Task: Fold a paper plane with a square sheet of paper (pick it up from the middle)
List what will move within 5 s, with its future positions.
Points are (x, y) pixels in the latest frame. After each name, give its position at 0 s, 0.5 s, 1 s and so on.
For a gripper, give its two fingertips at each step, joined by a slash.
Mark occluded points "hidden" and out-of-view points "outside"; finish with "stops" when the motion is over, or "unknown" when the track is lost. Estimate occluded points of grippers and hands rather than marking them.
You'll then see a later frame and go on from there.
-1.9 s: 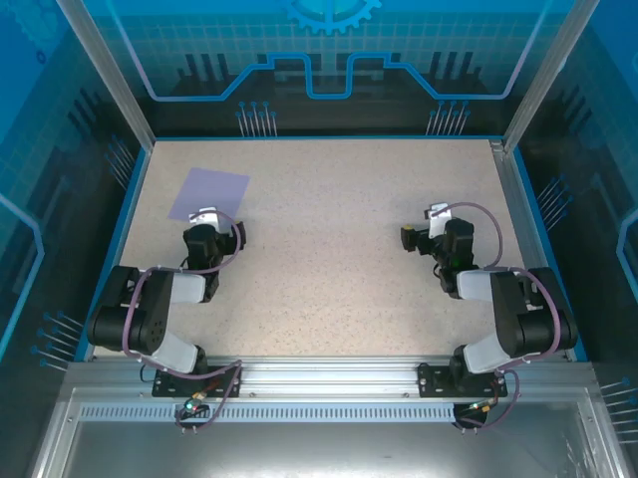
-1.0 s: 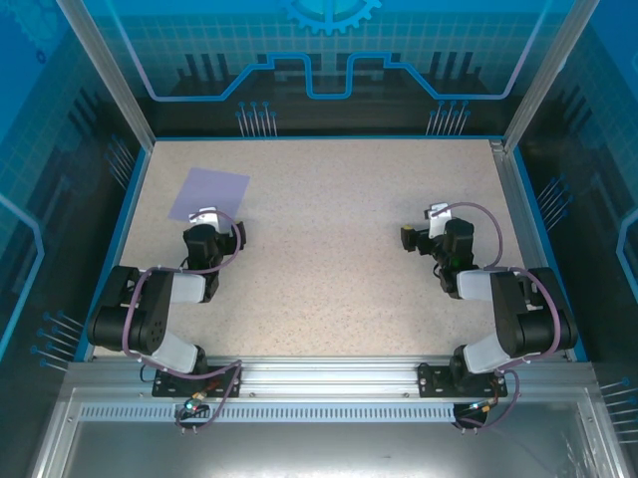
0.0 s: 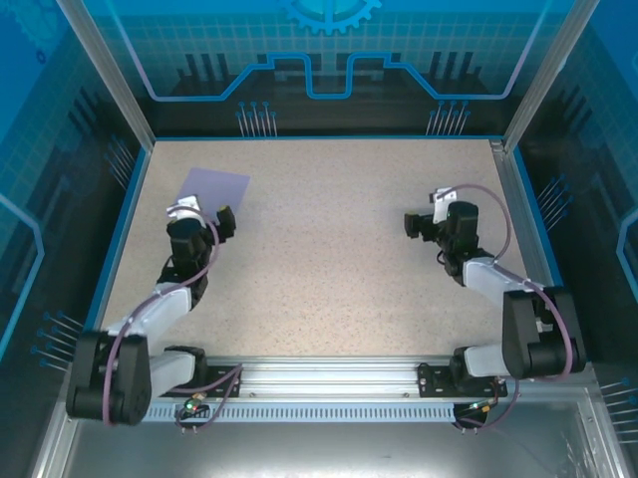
purple square paper: (210, 197) (210, 197) (230, 204) (263, 217) (301, 233) (301, 233) (321, 238) (342, 243) (350, 249) (351, 255) (352, 261)
robot's left gripper: (187, 218)/(221, 209) (223, 195)/(251, 182) (226, 213)/(253, 198) (262, 233)/(286, 214) (315, 254)/(339, 235) (239, 258)/(264, 238) (233, 259)/(260, 241) (234, 261)/(260, 243) (245, 266)/(271, 251) (256, 266)/(282, 253) (264, 269)/(289, 256)
robot's right gripper: (412, 214)/(445, 210) (391, 211)/(419, 217) (380, 212)/(405, 217) (382, 221)/(408, 227) (383, 230)/(406, 241) (310, 227)/(331, 232) (295, 246)/(317, 248) (349, 258)/(371, 257) (316, 241)/(337, 242) (316, 270)/(337, 267) (336, 243)/(369, 233)

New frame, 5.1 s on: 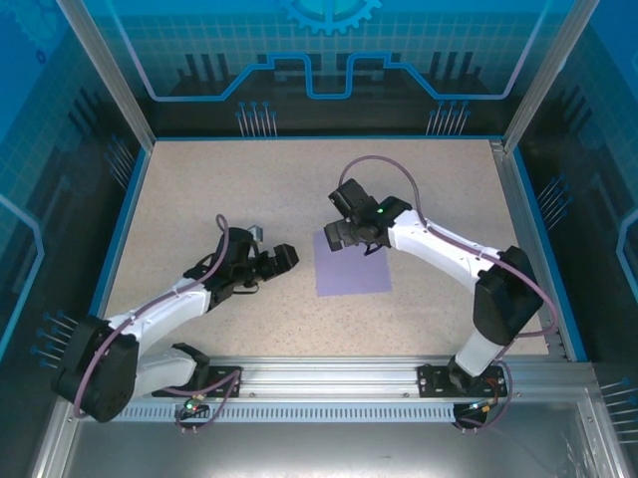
purple square paper: (352, 262) (352, 262) (352, 262) (352, 262) (352, 262) (352, 262) (348, 260) (338, 254) (329, 249) (326, 247) (333, 249)
robot's left gripper: (270, 269)/(295, 257) (275, 263)/(302, 251) (276, 266)/(302, 253) (279, 263)/(305, 250) (279, 263)/(305, 250) (279, 263)/(305, 251) (278, 265)/(304, 252) (279, 263)/(305, 250) (277, 264)/(304, 250) (291, 252)/(312, 237) (309, 262)/(329, 249)
robot's right gripper: (338, 237)/(372, 225) (341, 248)/(373, 244) (339, 253)/(370, 249) (337, 258)/(369, 251) (334, 263)/(366, 259) (336, 262)/(364, 259) (336, 263)/(366, 259) (339, 263)/(361, 260) (342, 251)/(349, 252) (324, 241)/(330, 246) (338, 251)/(353, 260)

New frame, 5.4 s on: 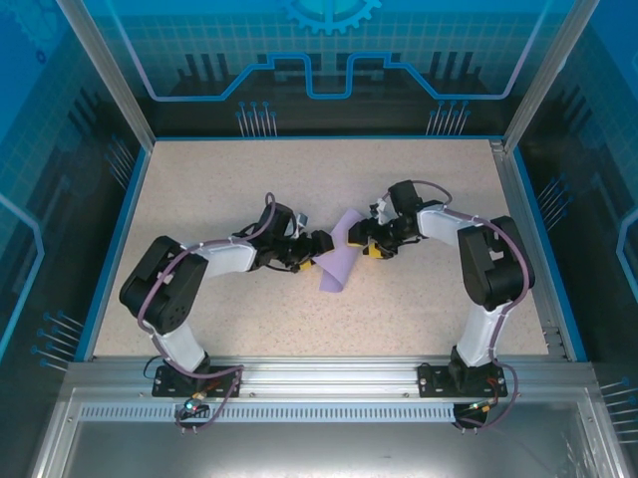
robot's left gripper: (315, 261)/(333, 249) (329, 256)/(335, 252) (333, 255)/(338, 251) (334, 259)/(343, 252) (331, 257)/(343, 248) (334, 260)/(347, 251) (336, 261)/(346, 254) (342, 263)/(349, 258) (347, 262)/(348, 262) (343, 263)/(343, 263) (336, 264)/(336, 264)
robot's right gripper: (348, 244)/(364, 253) (350, 252)/(366, 261) (351, 252)/(367, 262) (350, 251)/(364, 260) (350, 253)/(363, 261) (351, 253)/(363, 262) (351, 253)/(364, 262) (351, 253)/(364, 262) (351, 253)/(364, 262) (351, 251)/(366, 261) (355, 255)/(367, 262)

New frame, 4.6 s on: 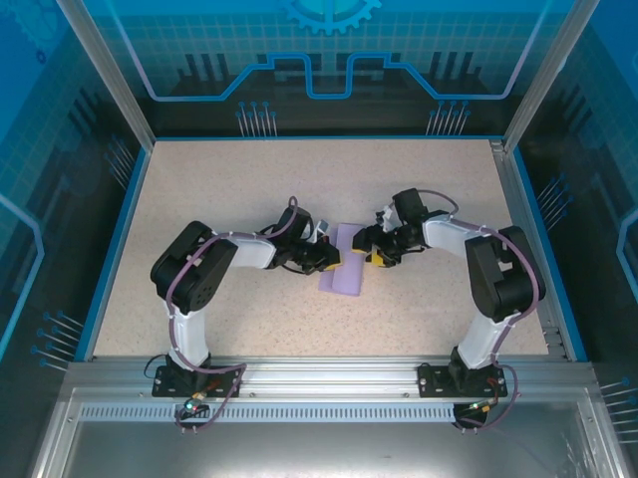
robot's left gripper: (341, 263)/(341, 263) (334, 263)/(334, 263) (331, 258)/(331, 258) (329, 261)/(333, 258) (309, 247)/(322, 241) (303, 254)/(316, 248) (303, 254)/(316, 248) (303, 254)/(316, 248) (304, 254)/(317, 248) (316, 255)/(324, 251) (304, 255)/(311, 251)

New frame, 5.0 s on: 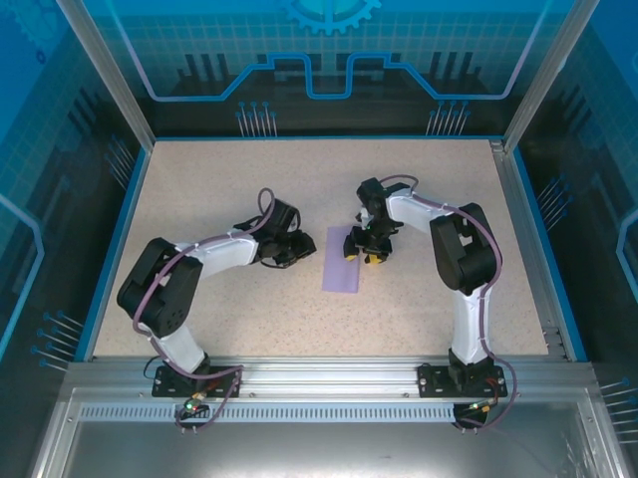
robot's left gripper: (304, 255)/(311, 251) (298, 257)/(306, 252) (317, 247)/(320, 246) (336, 248)/(336, 248) (332, 256)/(332, 256) stops
robot's right gripper: (350, 260)/(368, 263) (349, 260)/(368, 263) (349, 260)/(368, 263) (349, 260)/(368, 263) (349, 260)/(368, 263) (349, 260)/(368, 263) (362, 246)/(373, 250) (351, 249)/(351, 249) (350, 255)/(350, 255) (354, 262)/(354, 262) (354, 262)/(354, 262)

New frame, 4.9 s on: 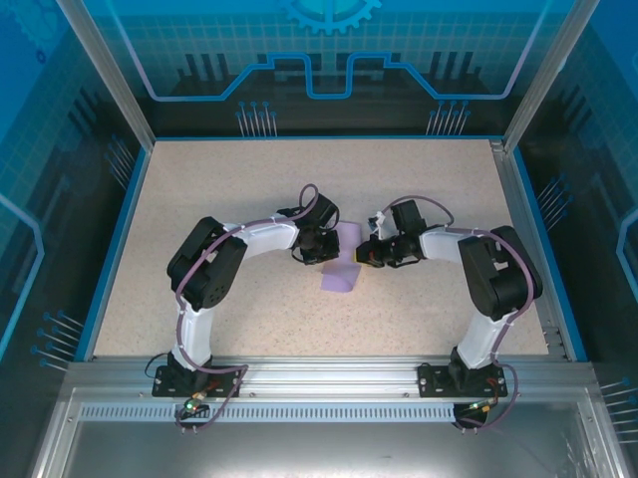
robot's right gripper: (354, 260)/(354, 260) (355, 268)/(355, 268) (354, 274)/(354, 274) (354, 271)/(354, 271) (352, 283)/(352, 283) (350, 283)/(350, 283) (352, 289)/(352, 289) (354, 291)/(354, 291) (354, 243)/(354, 243) (356, 252)/(356, 252) (358, 249)/(358, 249)

